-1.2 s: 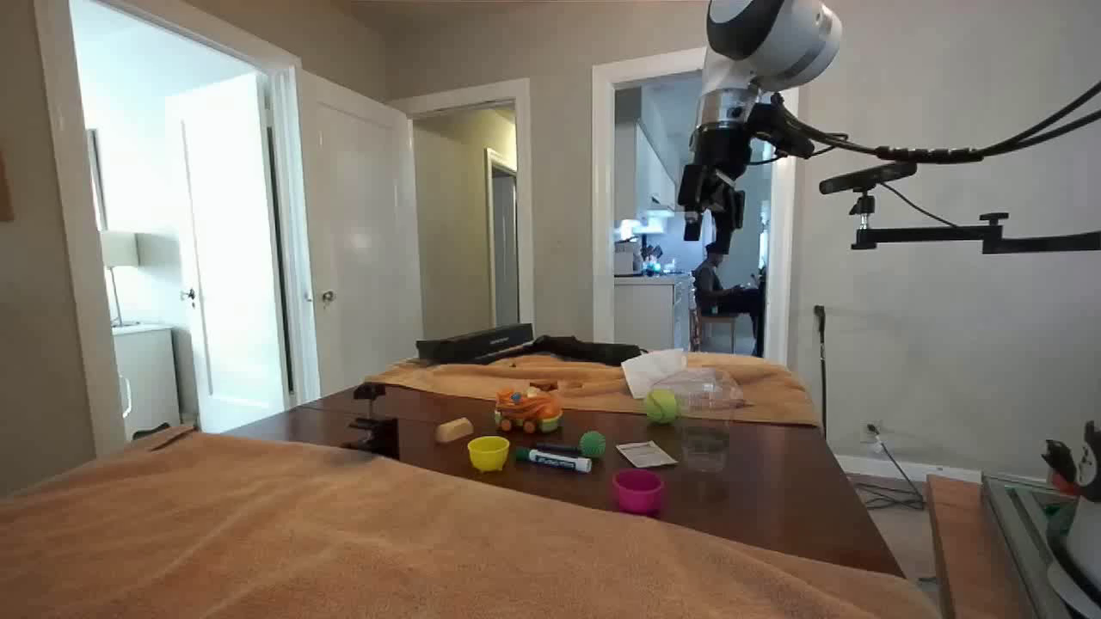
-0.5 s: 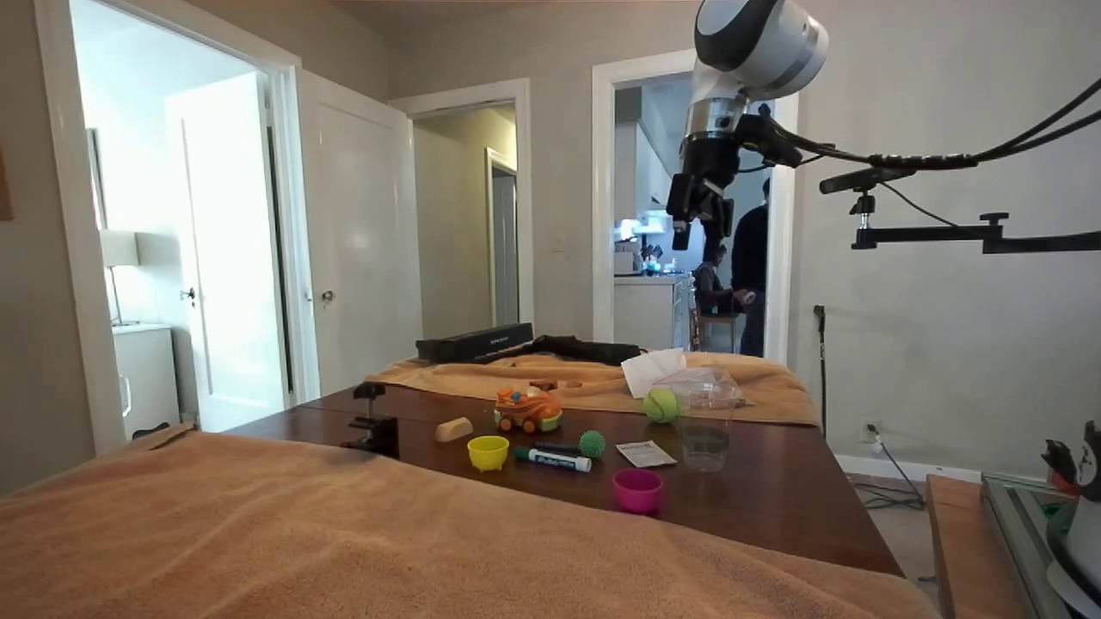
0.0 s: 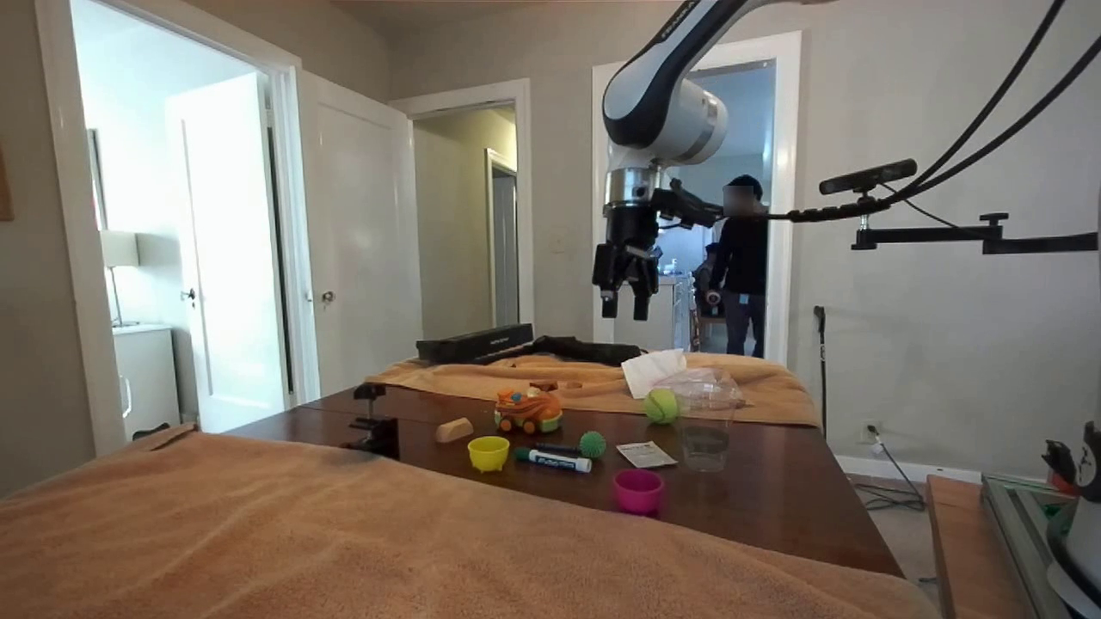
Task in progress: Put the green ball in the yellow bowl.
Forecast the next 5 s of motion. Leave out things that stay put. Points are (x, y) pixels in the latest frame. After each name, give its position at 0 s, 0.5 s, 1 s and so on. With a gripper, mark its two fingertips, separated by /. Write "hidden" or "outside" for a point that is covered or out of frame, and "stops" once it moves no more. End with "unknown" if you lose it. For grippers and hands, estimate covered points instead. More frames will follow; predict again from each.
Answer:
small green ball: (592, 445) (592, 445) (592, 445) (592, 445) (592, 445) (592, 444) (577, 436) (554, 411) (534, 396) (518, 418) (504, 429)
gripper: (640, 320)/(611, 318) (600, 368)/(572, 375) (603, 394)/(576, 406) (606, 411)/(579, 424) (606, 426)/(582, 439) (602, 440)/(590, 447) (589, 438)/(581, 443) (565, 408)/(557, 411) (546, 393)/(539, 396) (530, 419)/(526, 424) (515, 433)/(511, 438)

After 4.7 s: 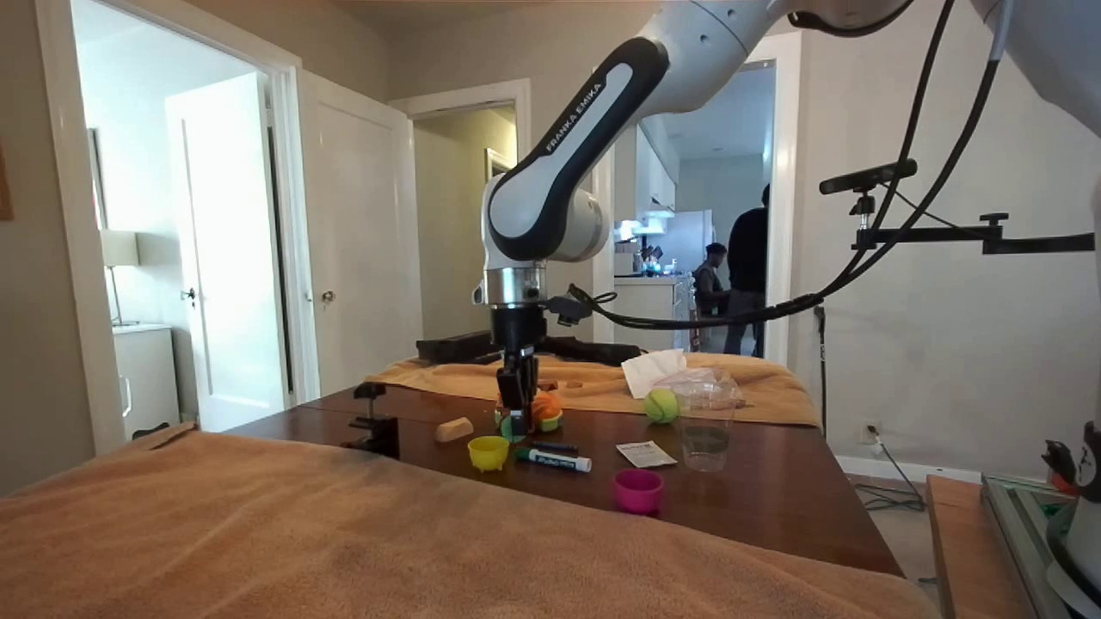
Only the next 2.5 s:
small green ball: (513, 428) (500, 430) (493, 430) (488, 433) (485, 442) (483, 449)
gripper: (526, 428)/(521, 433) (512, 431)/(508, 437) (503, 428)/(500, 434) (501, 425)/(495, 436) (505, 403)/(494, 421) (537, 351)/(510, 369)

